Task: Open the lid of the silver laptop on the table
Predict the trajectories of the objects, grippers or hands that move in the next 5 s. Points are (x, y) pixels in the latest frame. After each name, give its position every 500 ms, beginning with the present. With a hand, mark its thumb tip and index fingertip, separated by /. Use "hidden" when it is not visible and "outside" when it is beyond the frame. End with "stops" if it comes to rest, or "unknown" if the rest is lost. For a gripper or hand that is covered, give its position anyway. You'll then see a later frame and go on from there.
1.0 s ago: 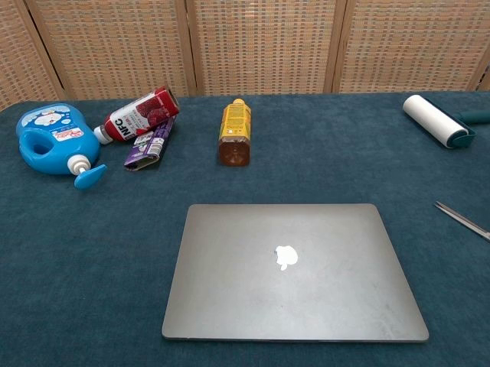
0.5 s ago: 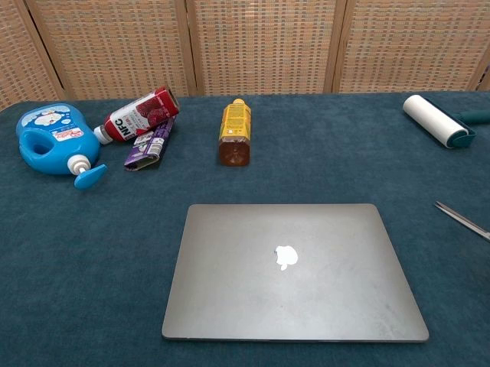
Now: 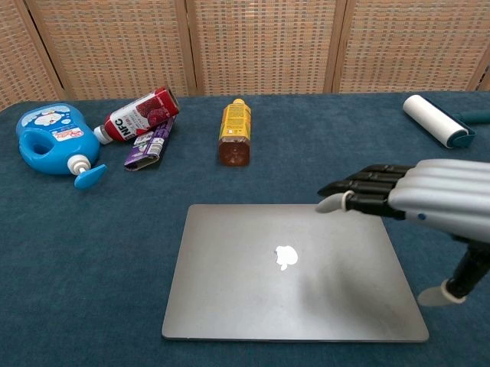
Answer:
silver laptop: (289, 272) (289, 272) (289, 272) (289, 272) (289, 272) (280, 242) (284, 213) (291, 200) (291, 195) (289, 192) (289, 184)
left robot hand: outside outside outside outside outside outside outside (16, 151)/(65, 137) (97, 180)/(150, 203) (161, 200)/(197, 226) (184, 212)/(216, 236)
right robot hand: (420, 300)/(317, 209) (343, 349)/(241, 267) (311, 362)/(218, 288) (298, 352)/(214, 280) (291, 350)/(212, 279) (274, 282)/(213, 239) (281, 202)/(227, 164) (294, 157)/(248, 116) (292, 149)/(250, 108) (289, 144)/(248, 102) (289, 128)/(250, 87)

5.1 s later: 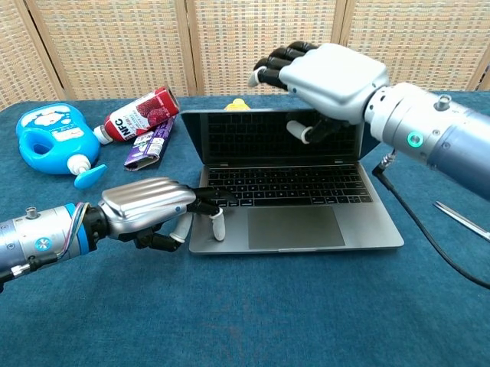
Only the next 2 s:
silver laptop: (289, 182) (296, 162) (297, 154) stops
left robot hand: (188, 214)/(220, 239) (186, 214)/(217, 239) (184, 213)/(215, 239) (177, 206)/(211, 229) (139, 168)/(184, 155)
right robot hand: (289, 125)/(250, 84) (318, 84)/(286, 45) (341, 68)/(317, 32) (337, 67)/(309, 26) (379, 36)/(364, 0)

